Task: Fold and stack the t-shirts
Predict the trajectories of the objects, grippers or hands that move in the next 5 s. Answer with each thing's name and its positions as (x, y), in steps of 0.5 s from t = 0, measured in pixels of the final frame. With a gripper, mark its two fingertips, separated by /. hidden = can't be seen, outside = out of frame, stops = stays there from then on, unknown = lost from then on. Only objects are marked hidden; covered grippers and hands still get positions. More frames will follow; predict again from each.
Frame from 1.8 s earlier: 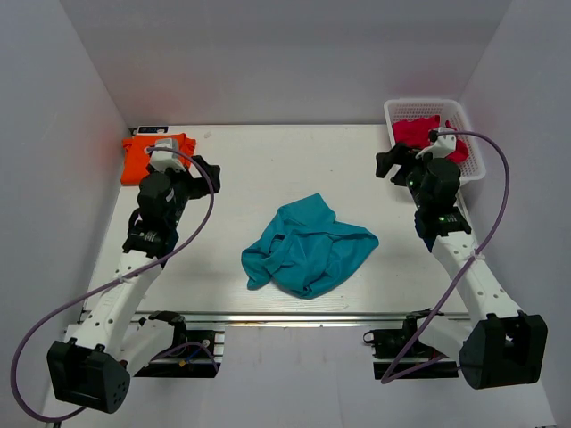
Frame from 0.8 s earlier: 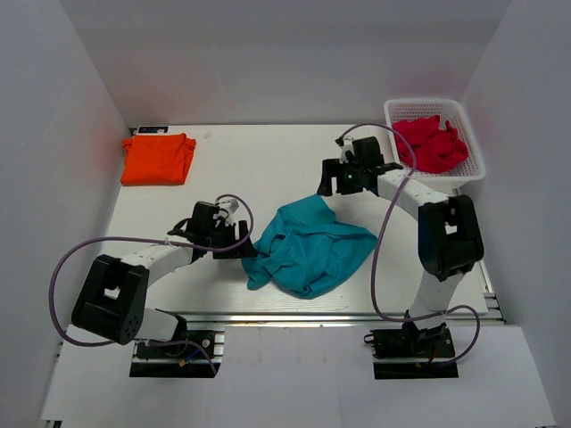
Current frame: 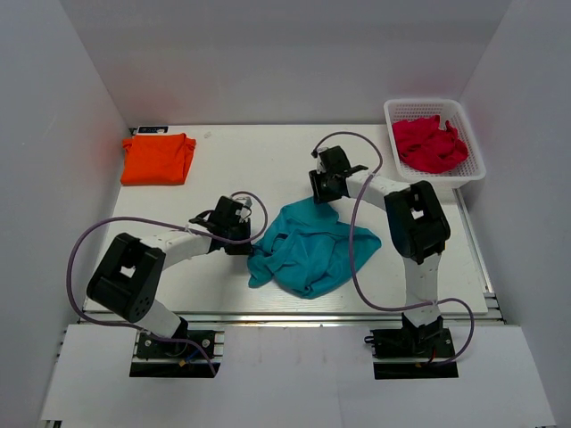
teal t-shirt: (310, 249) (302, 229) (296, 188) (292, 154) (291, 158) (293, 179) (289, 208) (285, 223) (285, 216) (286, 210) (286, 211)
robot's left gripper: (253, 253)/(253, 253) (243, 235)/(243, 235) (217, 158)/(217, 158) (174, 109)/(174, 109) (117, 78)/(117, 78) (72, 85)/(72, 85) (152, 118)/(152, 118) (184, 140)/(184, 140) (204, 134)/(204, 134) (205, 125)/(230, 122) (214, 136)/(240, 137)
robot's right gripper: (315, 201)/(324, 199) (324, 193)/(324, 193) (357, 111)/(357, 111) (403, 73)/(403, 73) (477, 34)/(477, 34) (542, 59)/(542, 59) (428, 109)/(428, 109) (390, 134)/(390, 134) (374, 127)/(374, 127) (360, 122)/(368, 122) (342, 133)/(368, 132)

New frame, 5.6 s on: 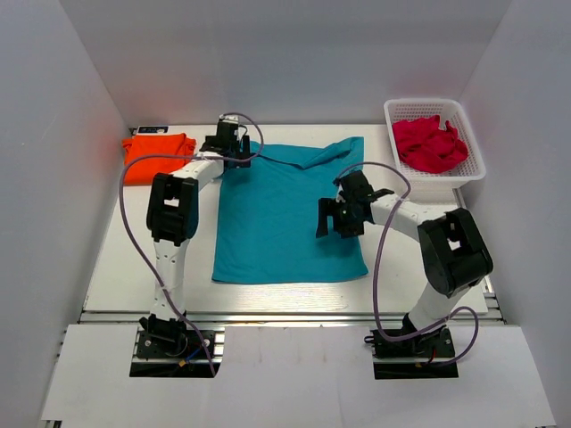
teal t-shirt: (287, 212) (300, 210) (311, 217) (313, 224) (313, 224) (313, 224) (313, 223) (309, 222) (303, 218) stops
robot's left gripper: (218, 162)/(242, 162) (214, 200)/(238, 195) (267, 265)/(287, 264) (271, 270)/(295, 274) (255, 193)/(281, 195) (254, 198)/(274, 199) (264, 195)/(264, 195) (238, 190)/(238, 190) (217, 176)/(218, 176) (201, 170)/(224, 169) (238, 163)/(258, 163)
robot's right gripper: (318, 235)/(341, 235) (329, 207)/(352, 213) (334, 170)/(356, 174) (326, 167)/(348, 166) (343, 178)/(369, 181) (347, 223)/(372, 229) (349, 223)/(374, 229) (351, 224)/(376, 230) (353, 224)/(378, 230) (352, 211)/(377, 214) (348, 181)/(373, 186)

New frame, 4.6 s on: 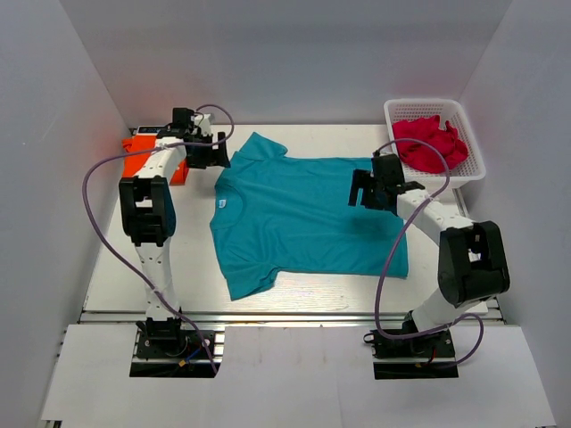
teal t-shirt: (301, 216) (301, 216) (295, 204) (289, 196) (287, 194) (287, 194) (287, 194) (287, 194) (289, 193) (292, 192) (291, 187)
robot's left gripper: (208, 167)/(230, 166) (243, 166)/(261, 166) (242, 155)/(260, 153) (228, 148)/(247, 144) (212, 208)/(236, 199) (210, 279)/(232, 268) (227, 268)/(227, 267) (231, 269)/(231, 269) (238, 257)/(238, 257) (244, 244)/(244, 244) (254, 207)/(254, 207)
robot's right gripper: (351, 201)/(377, 204) (346, 187)/(371, 190) (336, 180)/(359, 184) (331, 166)/(354, 167) (346, 187)/(371, 191) (347, 196)/(372, 201) (348, 200)/(373, 205) (365, 219)/(391, 228) (366, 244)/(388, 252) (377, 247)/(377, 248) (375, 226)/(375, 226)

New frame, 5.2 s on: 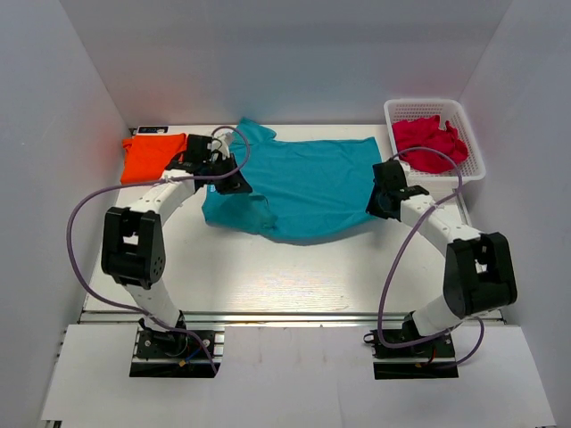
teal t-shirt: (291, 185) (292, 176) (291, 173) (291, 171) (291, 171) (287, 173) (284, 180) (282, 190) (287, 223) (288, 228) (288, 228)
robot's left gripper: (251, 190)/(251, 190) (246, 158)/(246, 158) (241, 148)/(241, 148) (227, 153)/(247, 145) (232, 186)/(251, 178) (226, 198)/(246, 190) (224, 200)/(244, 192) (216, 219)/(238, 210) (204, 256)/(228, 244) (206, 173)/(230, 164) (218, 162)/(237, 158)
robot's right gripper: (374, 211)/(374, 211) (379, 189)/(379, 189) (375, 177)/(380, 178) (359, 178)/(383, 182) (335, 182)/(357, 185) (332, 168)/(353, 174) (340, 166)/(363, 172) (350, 201)/(373, 210) (356, 244)/(380, 254) (354, 191)/(378, 198) (359, 183)/(384, 191)

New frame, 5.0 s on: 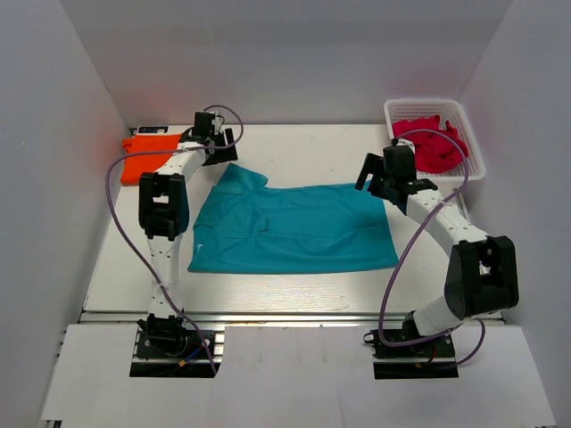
teal t-shirt: (288, 228) (288, 228) (288, 228) (288, 228) (290, 228) (292, 229) (293, 235) (294, 240) stops
robot's left gripper: (218, 162)/(237, 158) (236, 166)/(236, 166) (233, 166)/(233, 166) (232, 168)/(232, 168) (230, 165)/(230, 165) (226, 185)/(226, 185) (215, 199)/(215, 199) (216, 239)/(217, 239) (210, 232)/(234, 224) (228, 229)/(250, 223) (256, 238)/(274, 237)
robot's right gripper: (359, 183)/(384, 191) (360, 188)/(385, 195) (357, 171)/(380, 179) (364, 179)/(378, 184) (371, 181)/(371, 181) (375, 183)/(375, 183) (382, 189)/(382, 189) (380, 215)/(386, 216) (375, 215)/(402, 225) (362, 208)/(388, 215) (355, 213)/(380, 219)

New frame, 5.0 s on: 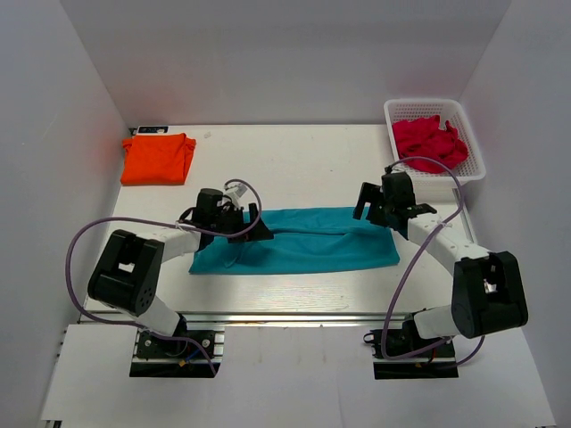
robot's left gripper: (255, 238)/(273, 236) (269, 247)/(286, 248) (281, 229)/(299, 235) (284, 243)/(301, 250) (276, 216)/(295, 226) (245, 258)/(268, 259) (240, 265)/(257, 266) (244, 268)/(253, 269) (249, 263)/(249, 263) (238, 270)/(238, 270) (224, 273)/(235, 275)

